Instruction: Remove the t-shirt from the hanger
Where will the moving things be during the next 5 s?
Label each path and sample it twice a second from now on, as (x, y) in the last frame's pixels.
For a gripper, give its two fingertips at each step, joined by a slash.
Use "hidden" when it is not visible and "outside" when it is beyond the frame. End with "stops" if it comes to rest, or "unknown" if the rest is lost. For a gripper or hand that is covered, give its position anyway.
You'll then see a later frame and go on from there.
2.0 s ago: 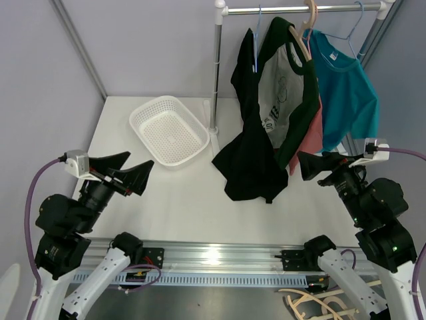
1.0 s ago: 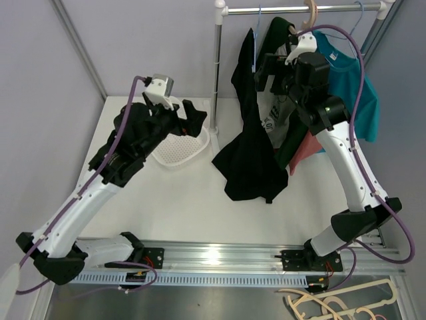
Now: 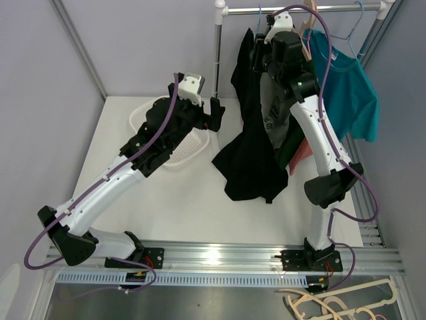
black t-shirt: (250, 143) (250, 133) (252, 131) (262, 133) (256, 149) (254, 146) (254, 142) (254, 146) (250, 144) (228, 137) (202, 121)
light blue wire hanger: (256, 53) (253, 55) (254, 51) (279, 68) (276, 80) (266, 82) (270, 76) (273, 74) (281, 104) (286, 129) (280, 116)
robot's left gripper: (198, 98)/(224, 108) (198, 97)/(224, 107) (209, 101)/(235, 114) (223, 133)/(247, 155) (233, 152)/(254, 177) (253, 152)/(257, 156) (259, 171)/(259, 171) (259, 181)/(259, 181) (240, 125)/(240, 125) (195, 79)/(195, 79) (179, 48)/(179, 48)
robot's right gripper: (251, 55)/(259, 54) (251, 48)/(251, 48) (253, 42)/(253, 42) (283, 57)/(283, 57) (273, 69)/(273, 69) (262, 73)/(262, 73) (277, 62)/(277, 62) (274, 59)/(274, 59) (281, 80)/(281, 80) (284, 110)/(284, 110) (286, 99)/(286, 99)

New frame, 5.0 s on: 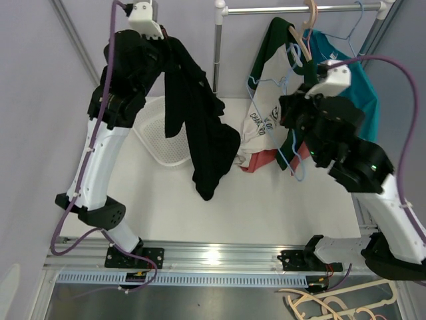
black t-shirt: (200, 120) (176, 107) (139, 110) (156, 97) (165, 104) (170, 135) (169, 143) stops
light blue wire hanger: (280, 115) (269, 90) (264, 68) (263, 59) (259, 59) (250, 67) (247, 68) (244, 64) (240, 57) (239, 54) (242, 58)
robot's left gripper: (177, 44)/(177, 44) outside outside outside outside (149, 66)/(149, 66) (148, 116)/(156, 112) (144, 107)/(164, 97) (176, 73)/(205, 74) (206, 79)/(234, 90) (208, 79)/(235, 90)
robot's right gripper: (283, 96)/(283, 96) (271, 71)/(271, 71) (266, 51)/(266, 51) (267, 39)/(267, 39) (256, 44)/(256, 44) (247, 50)/(247, 50) (244, 51)/(244, 51) (244, 49)/(255, 48) (308, 17)/(319, 18) (305, 39)/(312, 39) (297, 48)/(304, 48)

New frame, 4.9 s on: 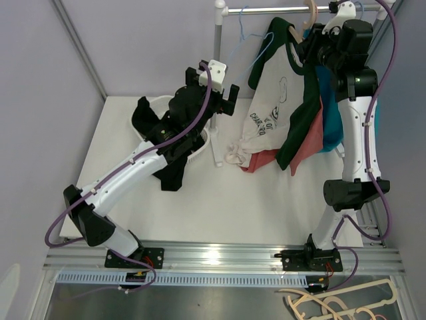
green and white t-shirt: (282, 101) (282, 101) (284, 101) (283, 101) (282, 101) (282, 101) (281, 100) (280, 100) (277, 97) (279, 98) (274, 97)
beige plastic hanger: (303, 48) (303, 48) (304, 48) (304, 48) (303, 48) (303, 48) (302, 48) (302, 47) (301, 45) (301, 45) (294, 44)
robot's right gripper: (298, 47)/(304, 47) (298, 49)/(305, 49) (299, 49)/(307, 49) (300, 49)/(309, 49) (304, 46)/(312, 47) (302, 47)/(310, 47) (300, 49)/(308, 49) (299, 50)/(307, 50) (296, 55)/(303, 56) (299, 52)/(302, 53) (292, 50)/(293, 50)

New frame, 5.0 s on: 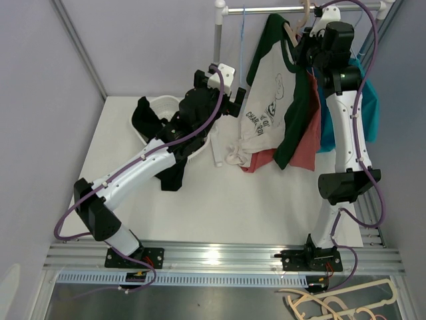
light blue wire hanger: (242, 60) (239, 60) (239, 61) (228, 64) (221, 66) (224, 66) (234, 63) (240, 62) (237, 61) (241, 59) (242, 58)
green and white t-shirt: (275, 97) (260, 92) (264, 93) (262, 113) (253, 97) (254, 112) (257, 124) (254, 108) (246, 129) (240, 142) (226, 138)
beige plastic hanger: (296, 45) (276, 39) (280, 39) (286, 59) (273, 64) (273, 63) (278, 65) (279, 83) (281, 123) (298, 137) (301, 114)
robot's left gripper: (214, 82)/(240, 93) (216, 85)/(242, 99) (229, 103)/(254, 122) (242, 144)/(265, 166) (255, 144)/(256, 145) (257, 158)/(257, 158) (263, 187)/(263, 187) (245, 130)/(245, 130) (248, 98)/(248, 98) (237, 111)/(237, 111) (227, 125)/(227, 125)
robot's right gripper: (294, 51)/(295, 51) (275, 45)/(276, 45) (279, 44)/(279, 44) (282, 65)/(282, 65) (261, 74)/(262, 74) (273, 63)/(273, 63) (278, 56)/(279, 56) (278, 70)/(279, 70) (273, 121)/(274, 120) (306, 132)/(306, 132) (301, 112)/(302, 112)

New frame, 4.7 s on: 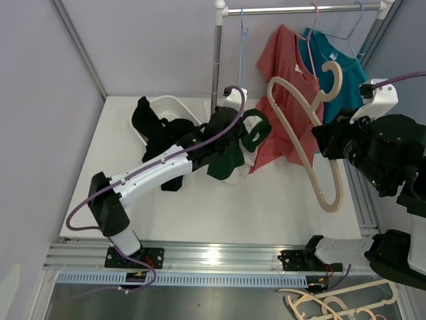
light blue wire hanger: (243, 59) (241, 58) (237, 57) (227, 57) (234, 61) (237, 60) (240, 61) (239, 62) (240, 60) (241, 60) (245, 59)
green and white t-shirt: (238, 145) (216, 131) (193, 117) (169, 103) (148, 111) (144, 112) (160, 106) (164, 127) (166, 134) stops
beige plastic hanger: (308, 136) (295, 95) (283, 59) (273, 46) (266, 46) (258, 52) (246, 56) (245, 57) (248, 57) stops
robot's left gripper: (232, 117)/(232, 117) (217, 100)/(217, 100) (173, 30)/(173, 30) outside outside outside (137, 17)/(137, 17) (162, 82)/(162, 82) (161, 113)/(163, 111) (170, 130)/(172, 128) (156, 116)/(175, 106)
robot's right gripper: (314, 127)/(314, 127) (277, 94)/(277, 94) (287, 53)/(288, 53) (275, 46)/(275, 46) (270, 42)/(270, 42) (257, 53)/(258, 53) (248, 55)/(249, 55) (240, 62)/(243, 62) (252, 63)/(264, 62) (314, 41)/(329, 43) (303, 53)/(317, 53)

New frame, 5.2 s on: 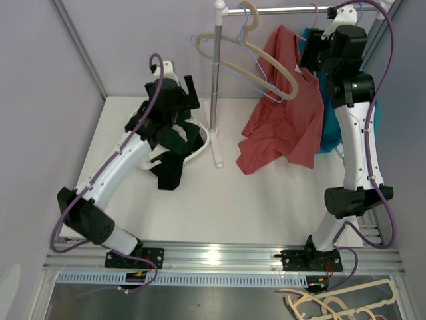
light blue wire hanger: (241, 60) (246, 60) (245, 60) (239, 61) (236, 61) (233, 61) (232, 61) (237, 60) (239, 61) stops
beige plastic hanger: (249, 57) (249, 56) (249, 57) (245, 58) (241, 57) (242, 57) (240, 55) (243, 58) (245, 59) (246, 59) (248, 56)
salmon red t-shirt: (286, 113) (286, 113) (281, 113) (288, 111) (294, 119) (278, 137) (273, 136) (273, 127) (272, 138) (272, 147) (270, 160)
pink wire hanger: (309, 52) (309, 52) (308, 52) (317, 50) (326, 58) (304, 76) (302, 76) (302, 72) (306, 81) (311, 94) (311, 103)
robot's left gripper: (168, 98)/(193, 94) (175, 94)/(204, 94) (170, 88)/(200, 89) (184, 98)/(213, 105) (203, 112)/(230, 131) (252, 148)/(270, 177) (265, 144)/(286, 171) (282, 158)/(282, 158) (292, 197)/(292, 197) (274, 147)/(274, 147) (269, 150)/(269, 150)
robot's right gripper: (302, 52)/(317, 53) (301, 54)/(314, 54) (308, 51)/(308, 51) (315, 39)/(315, 39) (329, 55)/(329, 55) (305, 73)/(305, 73) (301, 74)/(301, 74) (301, 73)/(301, 73) (301, 64)/(301, 64) (311, 78)/(311, 78) (303, 83)/(303, 83)

